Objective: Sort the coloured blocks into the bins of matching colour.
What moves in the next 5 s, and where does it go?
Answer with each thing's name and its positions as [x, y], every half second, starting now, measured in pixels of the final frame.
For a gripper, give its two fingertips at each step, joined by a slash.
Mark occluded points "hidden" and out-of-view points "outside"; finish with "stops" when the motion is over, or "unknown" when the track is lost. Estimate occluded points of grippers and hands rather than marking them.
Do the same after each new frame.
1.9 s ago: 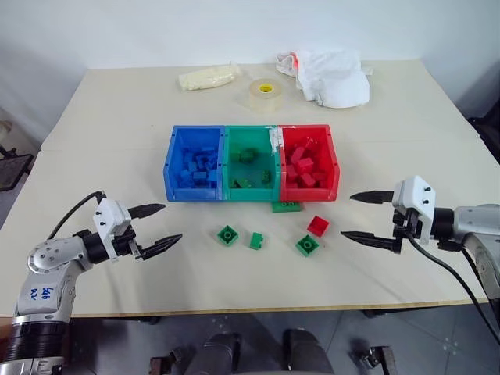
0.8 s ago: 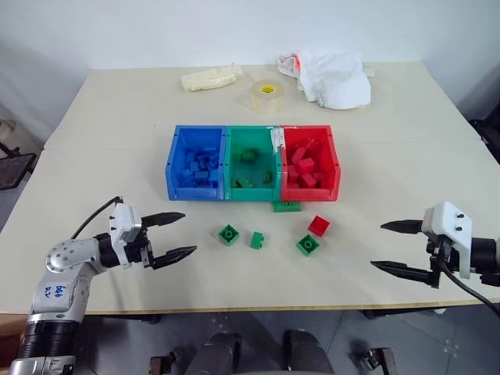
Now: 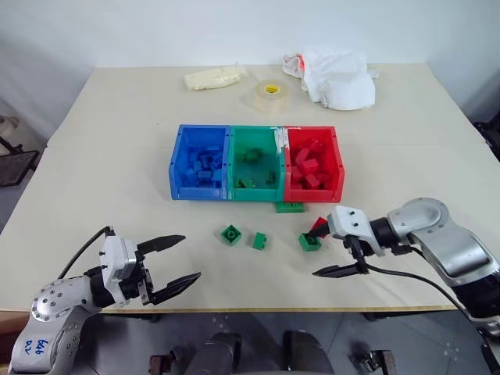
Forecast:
green square block: [309, 241] [300, 234] [292, 241] [259, 169] [243, 149] [239, 166] [230, 180] [227, 186] [228, 185] [234, 186] [248, 186]
red square block: [320, 227] [317, 225] [317, 225] [313, 222] [309, 220] [307, 219] [305, 218] [305, 218] [305, 218] [305, 218] [312, 220]
long green block: [290, 205] [286, 205] [286, 205] [280, 205] [276, 205] [273, 205] [272, 205] [272, 205] [272, 205] [272, 205] [279, 205]
green square block: [230, 235] [227, 235] [227, 235] [222, 237] [217, 238] [215, 238] [214, 238] [214, 238] [214, 238] [214, 238] [220, 236]
small green block: [259, 241] [256, 241] [256, 241] [251, 242] [247, 242] [245, 242] [244, 241] [244, 241] [244, 241] [244, 241] [249, 241]
blue bin: [200, 162] [195, 162] [195, 162] [188, 164] [183, 165] [180, 165] [178, 166] [177, 168] [178, 169] [178, 169] [186, 167]
green bin: [256, 162] [252, 163] [252, 163] [245, 163] [240, 163] [237, 163] [235, 163] [235, 166] [235, 166] [235, 166] [244, 165]
red bin: [312, 164] [308, 163] [308, 163] [301, 162] [296, 161] [293, 161] [291, 160] [291, 162] [291, 162] [291, 162] [300, 162]
left gripper: [186, 237]/[202, 273] [184, 236]/[201, 270] [182, 229]/[201, 262] [183, 222]/[202, 255] [184, 218]/[204, 250] [186, 215]/[206, 247] [187, 214]/[207, 245] [187, 215]/[206, 245] [186, 215]/[206, 245] [187, 216]/[208, 248] [191, 215]/[210, 246]
right gripper: [305, 235]/[312, 273] [295, 228]/[304, 265] [288, 235]/[291, 252] [259, 162]/[252, 181] [244, 139]/[232, 168] [237, 156]/[231, 188] [229, 172]/[224, 206] [224, 180]/[226, 215] [230, 180]/[227, 214] [227, 155]/[220, 191] [305, 198]/[303, 232]

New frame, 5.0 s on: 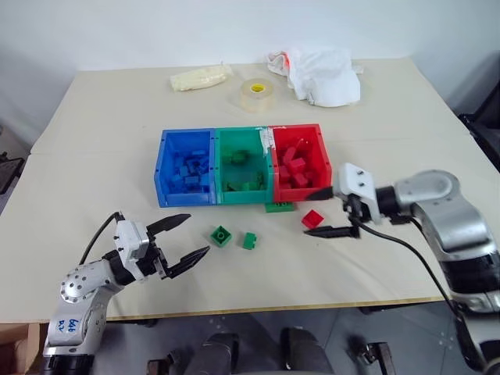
red square block: [312, 220] [315, 220] [315, 219] [319, 189] [306, 167] [296, 165] [298, 165] [299, 166] [301, 166] [294, 164] [295, 163]
long green block: [279, 205] [281, 205] [282, 205] [281, 205] [278, 205] [277, 205] [280, 205] [281, 205] [282, 205] [276, 205] [266, 206]
left gripper: [191, 215]/[210, 246] [197, 213]/[212, 244] [198, 213]/[212, 245] [198, 214]/[212, 247] [200, 215]/[213, 249] [201, 215]/[213, 250] [201, 216]/[211, 251] [199, 218]/[209, 253] [197, 223]/[208, 259] [195, 227]/[208, 263] [194, 228]/[207, 264]
right gripper: [305, 198]/[303, 232] [325, 206]/[313, 233] [323, 210]/[309, 228] [320, 183]/[308, 198] [321, 141]/[302, 165] [331, 148]/[311, 176] [365, 200]/[348, 232] [344, 218]/[330, 248] [305, 213]/[291, 237] [287, 203]/[275, 227] [279, 213]/[270, 241]

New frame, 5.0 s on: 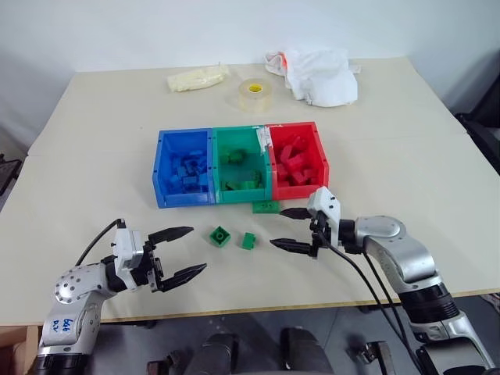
red square block: [295, 163] [293, 160] [291, 158] [291, 157] [291, 157] [291, 157] [291, 157] hidden [287, 157] [291, 157] [294, 158]
long green block: [266, 206] [265, 205] [261, 206] [256, 210] [251, 214] [249, 197] [254, 148] [230, 164] [234, 165] [237, 165] [241, 165]
green bin: [242, 164] [240, 162] [238, 161] [238, 161] [238, 161] [238, 161] [238, 161] [232, 161] [235, 161] [240, 160] [243, 160]
red bin: [298, 160] [295, 158] [293, 155] [293, 155] [293, 155] [293, 155] [293, 155] [287, 155] [291, 155] [295, 155] [298, 155]
left gripper: [194, 228]/[207, 264] [194, 226]/[207, 261] [194, 224]/[208, 259] [194, 224]/[208, 258] [194, 224]/[208, 258] [194, 223]/[208, 257] [196, 220]/[210, 252] [196, 218]/[211, 251] [198, 218]/[212, 250] [185, 231]/[201, 263] [172, 245]/[190, 277]
right gripper: [279, 213]/[270, 241] [276, 204]/[263, 229] [270, 198]/[254, 222] [262, 202]/[251, 222] [255, 206]/[249, 223] [254, 189]/[249, 204] [262, 139]/[254, 155] [255, 122]/[241, 155] [302, 183]/[295, 220] [342, 218]/[337, 254] [327, 209]/[323, 245]

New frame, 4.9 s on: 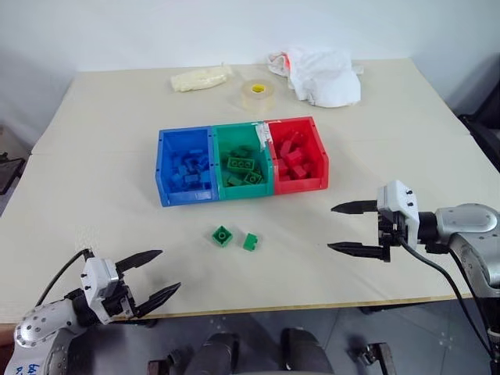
green square block: [222, 236] [223, 236] [230, 234] [238, 204] [240, 157] [232, 175] stops
small green block: [250, 242] [252, 242] [252, 242] [252, 242] [253, 241] [252, 241] [252, 241] [253, 241] [252, 238] [251, 183] [249, 149]
left gripper: [162, 251]/[181, 283] [209, 223]/[224, 255] [222, 226]/[232, 247] [233, 198]/[242, 214] [239, 139]/[254, 160] [209, 186]/[222, 220] [202, 217]/[211, 254] [237, 220]/[244, 256] [257, 224]/[262, 248] [256, 172]/[264, 189] [250, 136]/[267, 163]
right gripper: [330, 209]/[327, 245] [315, 207]/[311, 242] [315, 210]/[309, 245] [316, 213]/[308, 247] [320, 215]/[309, 249] [318, 211]/[308, 246] [316, 209]/[308, 244] [320, 212]/[311, 247] [325, 214]/[315, 249] [328, 215]/[317, 250] [329, 214]/[317, 248]

